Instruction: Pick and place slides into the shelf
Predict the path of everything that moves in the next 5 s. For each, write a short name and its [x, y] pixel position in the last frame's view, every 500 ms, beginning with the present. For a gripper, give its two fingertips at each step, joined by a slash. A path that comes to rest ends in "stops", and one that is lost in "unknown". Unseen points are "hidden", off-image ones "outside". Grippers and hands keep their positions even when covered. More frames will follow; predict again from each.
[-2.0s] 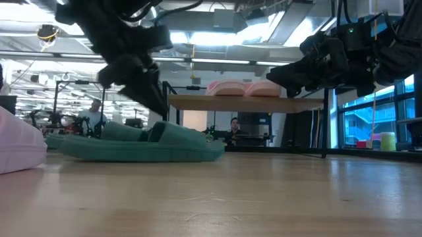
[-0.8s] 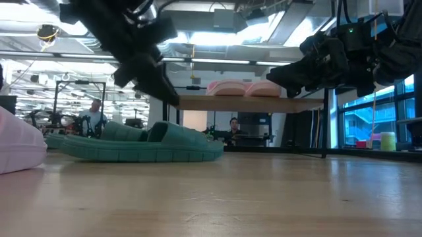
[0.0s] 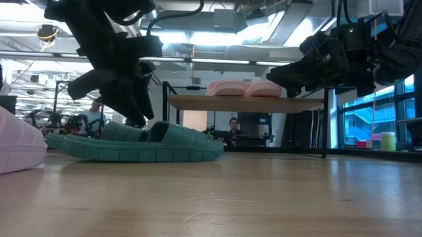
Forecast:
robot's left gripper: [153, 118]/[146, 124] [154, 118]/[146, 124] [151, 111]/[143, 117] [138, 76]/[127, 78] [113, 89]/[99, 92] [104, 61]/[87, 60] [99, 67]/[82, 67] [101, 67]/[85, 67] [101, 67]/[86, 65] [93, 63]/[74, 61] [93, 63]/[74, 62]
robot's right gripper: [269, 73]/[266, 77] [269, 73]/[266, 77] [269, 72]/[266, 77] [242, 51]/[238, 56] [211, 23]/[211, 28] [151, 69]/[154, 69] [147, 76]/[151, 76] [142, 74]/[152, 74] [137, 68]/[148, 69] [138, 68]/[149, 69] [154, 77]/[168, 75]

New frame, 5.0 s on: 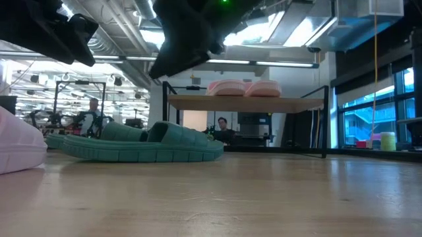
green slide sandal: [144, 145] [144, 145] [153, 145] [164, 144] [197, 128] [244, 119] [283, 133] [299, 141] [301, 143] [303, 145] [304, 145]
robot's right gripper: [154, 77]/[168, 75] [158, 124]/[174, 114] [181, 136]/[192, 124] [190, 132]/[191, 132] [199, 120]/[199, 120] [243, 114]/[243, 114] [289, 132]/[289, 132] [297, 133]/[297, 133] [299, 136]/[299, 134] [300, 138]/[299, 131] [299, 140]/[299, 129]

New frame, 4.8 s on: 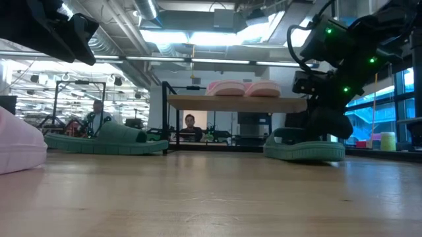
green slide sandal: [304, 145] [304, 145] [304, 145] [304, 145] [303, 145] [296, 145] [286, 145] [283, 145] stops
robot's right gripper: [299, 140]/[299, 130] [299, 140]/[298, 128] [292, 121]/[290, 114] [313, 95]/[300, 107] [335, 130]/[321, 144] [313, 160]/[306, 163] [291, 158]/[290, 156] [289, 157]/[289, 154] [260, 131]/[260, 131] [214, 73]/[217, 78] [210, 59]/[212, 64]

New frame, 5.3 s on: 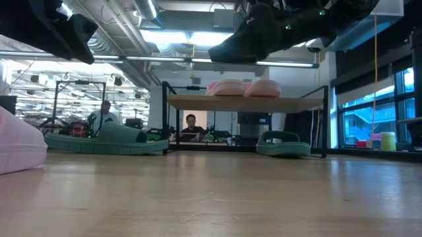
green slide sandal: [107, 141] [107, 141] [107, 141] [107, 141] [110, 142] [110, 142] [115, 130] [122, 101] [138, 79] [175, 74] [196, 87]
robot's left gripper: [94, 61]/[76, 58] [117, 90]/[116, 94] [108, 115]/[116, 115] [103, 120]/[114, 118] [115, 132]/[126, 127] [122, 129]/[130, 124] [128, 123]/[129, 123] [131, 84]/[131, 83] [161, 24]/[162, 24] [190, 44]/[190, 44] [214, 54]/[214, 53]
robot's right gripper: [209, 54]/[210, 59] [208, 52]/[210, 57] [208, 53]/[210, 58] [213, 65]/[214, 69] [215, 65]/[214, 68] [218, 71]/[216, 73] [219, 73]/[217, 74] [219, 74]/[217, 75] [224, 82]/[221, 82] [235, 96]/[232, 90] [255, 110]/[249, 101]

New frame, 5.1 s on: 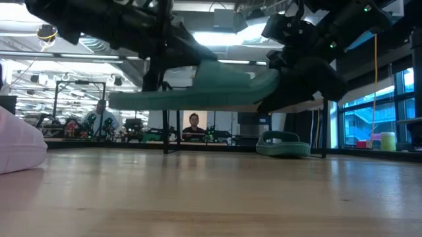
green slide sandal: [199, 90] [202, 103] [202, 112] [200, 123] [200, 129] [204, 136] [208, 145] [208, 145] [204, 145] [200, 145] [174, 145]
robot's left gripper: [217, 60]/[217, 60] [221, 73]/[222, 71] [219, 80]/[222, 73] [211, 104]/[218, 95] [209, 112]/[218, 97] [205, 119]/[215, 103] [206, 85]/[211, 60] [161, 103]/[169, 91] [154, 112]/[166, 108] [152, 127]/[163, 125] [147, 132]/[158, 129]
robot's right gripper: [257, 110]/[250, 101] [260, 113]/[254, 104] [261, 113]/[256, 106] [290, 129]/[283, 120] [284, 118]/[279, 110] [282, 117]/[278, 109] [270, 107]/[267, 101] [248, 51]/[241, 65] [231, 72]/[222, 101] [245, 148]/[241, 162] [235, 148]/[236, 153]

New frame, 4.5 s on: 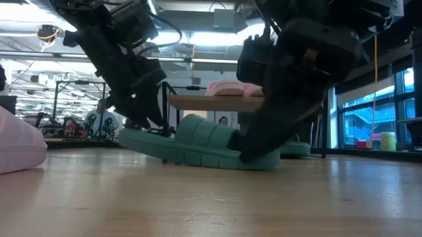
green slide sandal: [200, 145] [174, 145] [148, 145] [136, 145] [135, 145] [133, 145] [149, 142] [164, 140] [211, 125] [245, 119] [247, 131]
robot's left gripper: [152, 127]/[163, 125] [147, 132]/[158, 129] [148, 131]/[158, 124] [153, 124]/[163, 111] [154, 90]/[157, 75] [142, 68]/[140, 53] [139, 66]/[135, 50] [140, 66]/[136, 50] [139, 54]/[134, 41] [116, 46]/[107, 29] [114, 45]/[106, 29]
robot's right gripper: [245, 148]/[241, 162] [235, 148]/[236, 153] [217, 136]/[220, 139] [209, 128]/[213, 130] [195, 77]/[200, 77] [164, 92]/[176, 88] [168, 129]/[178, 114] [186, 132]/[188, 128] [233, 102]/[233, 102] [241, 115]/[241, 115] [249, 133]/[249, 133]

